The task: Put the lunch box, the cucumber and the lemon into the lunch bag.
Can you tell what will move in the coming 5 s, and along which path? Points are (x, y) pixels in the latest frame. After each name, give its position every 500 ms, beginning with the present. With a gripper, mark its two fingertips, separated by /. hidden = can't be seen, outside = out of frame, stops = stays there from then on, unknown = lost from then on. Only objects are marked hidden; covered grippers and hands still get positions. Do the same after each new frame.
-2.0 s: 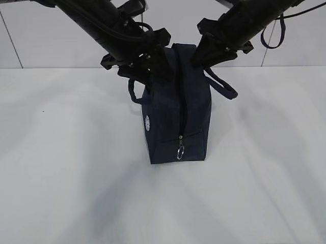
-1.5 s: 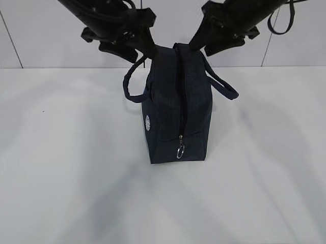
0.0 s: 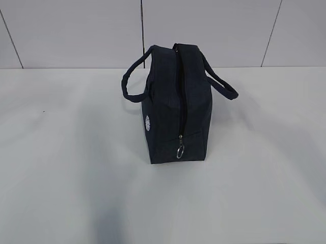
robot's right gripper: outside outside outside (285, 160)/(302, 155) (247, 173)/(263, 167) (201, 168)/(217, 160) (175, 152)/(195, 152) (176, 153)/(196, 156) (177, 156)/(195, 159) (177, 151)/(195, 151) (167, 160)/(185, 161)

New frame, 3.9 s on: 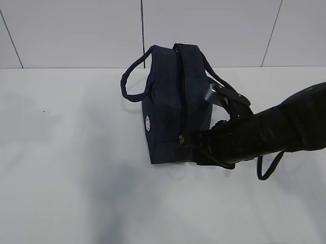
robot's right gripper: (177, 157)/(196, 161) (178, 152)/(195, 152) (170, 159)/(187, 160) (172, 156)/(190, 158) (174, 161)/(188, 162) (176, 157)/(185, 158) (179, 156)/(189, 156) (183, 158)/(186, 157) (187, 154)/(187, 154) (194, 157)/(195, 157) (194, 141)/(194, 141)

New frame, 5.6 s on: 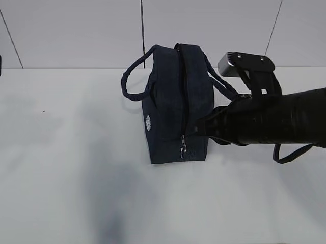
navy blue lunch bag: (178, 103) (178, 103) (178, 103) (178, 103) (178, 103) (177, 102) (178, 100) (179, 100) (177, 97) stops
robot's left gripper: outside outside outside outside outside outside outside outside outside/(6, 67) (33, 88)/(48, 94) (120, 112)/(134, 122)
robot's right gripper: (197, 128)/(197, 128) (173, 149)/(189, 148) (172, 150)/(188, 151) (179, 151)/(184, 151) (182, 150)/(182, 150) (184, 142)/(184, 142) (184, 134)/(184, 134) (188, 120)/(188, 120) (186, 91)/(186, 91) (184, 76)/(184, 76) (185, 74)/(185, 74)

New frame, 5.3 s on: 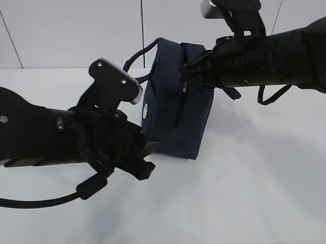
navy blue lunch bag: (177, 97) (177, 97) (177, 97) (177, 98) (177, 98) (176, 105) (174, 113) (175, 123) (176, 128) (176, 133) (172, 138)
robot's left gripper: (143, 130)/(157, 141) (136, 124)/(152, 135) (153, 115)/(172, 129) (161, 123)/(172, 131) (166, 129)/(166, 129) (163, 139)/(163, 139) (155, 145)/(156, 145) (158, 157)/(158, 158) (159, 167)/(160, 168) (160, 172)/(160, 172) (153, 175)/(163, 185)
robot's right gripper: (185, 74)/(185, 74) (185, 73)/(185, 73) (185, 73)/(185, 73) (185, 73)/(185, 73) (185, 73)/(185, 73) (189, 67)/(189, 67) (184, 48)/(184, 48) (190, 47)/(190, 47) (182, 46)/(182, 46) (174, 57)/(174, 57) (168, 60)/(168, 60)

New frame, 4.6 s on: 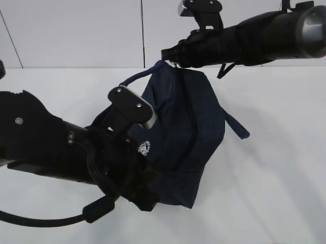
navy blue lunch bag: (176, 134) (171, 139) (170, 139) (169, 139) (169, 140) (157, 140) (139, 128) (131, 103) (120, 96) (109, 95) (133, 117)
robot's left gripper: (160, 172)/(160, 173) (147, 173)/(162, 186) (127, 132)/(145, 138) (130, 84)/(151, 86) (138, 91)/(159, 92) (147, 105)/(148, 105) (130, 84)/(130, 84) (129, 59)/(129, 59) (116, 29)/(116, 29) (114, 30)/(114, 30) (161, 63)/(161, 63)
robot's right gripper: (173, 58)/(173, 58) (167, 61)/(167, 61) (166, 61)/(166, 61) (165, 62)/(165, 62) (164, 62)/(164, 62) (164, 62)/(164, 62) (170, 61)/(170, 61) (180, 56)/(180, 56) (173, 51)/(173, 51) (192, 11)/(205, 15) outside

